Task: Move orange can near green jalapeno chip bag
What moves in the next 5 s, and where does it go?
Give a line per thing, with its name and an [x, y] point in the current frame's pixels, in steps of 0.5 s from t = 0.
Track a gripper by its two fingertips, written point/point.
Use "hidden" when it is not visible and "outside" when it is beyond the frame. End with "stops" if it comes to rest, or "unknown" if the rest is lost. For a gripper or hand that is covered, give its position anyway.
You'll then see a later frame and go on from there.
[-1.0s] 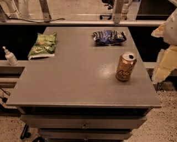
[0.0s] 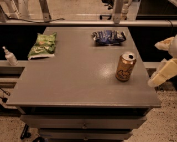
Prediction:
orange soda can: [126, 67] [126, 67] [126, 67] [126, 67] [126, 67] [125, 67] [124, 67] [125, 61] [126, 54] [111, 51] [98, 47]
robot gripper with yellow fingers: [149, 84]/[156, 45] [143, 81]/[153, 48] [137, 78]/[150, 50] [127, 78]/[140, 51] [117, 81]/[130, 54] [114, 77]/[125, 58] [115, 73]/[122, 60] [116, 66]/[122, 54] [116, 58]/[123, 47] [102, 55]/[109, 44] [89, 51]/[96, 40]

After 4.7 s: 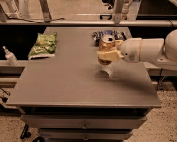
orange soda can: [106, 50] [94, 46] [85, 44] [77, 43] [69, 41] [63, 41] [60, 41] [57, 42] [55, 43] stops
green jalapeno chip bag: [44, 46] [44, 46] [44, 46] [44, 46] [44, 46] [44, 46] [43, 46] [41, 47] stops
robot gripper with yellow fingers: [98, 54]/[104, 43] [85, 50]/[92, 39] [76, 48]/[83, 37] [69, 46]/[75, 36] [62, 45]/[67, 35] [56, 44]/[61, 34] [52, 45]/[58, 35] [50, 45]/[55, 35] [48, 46]/[53, 36] [48, 49]/[55, 35] [48, 56]/[60, 34]

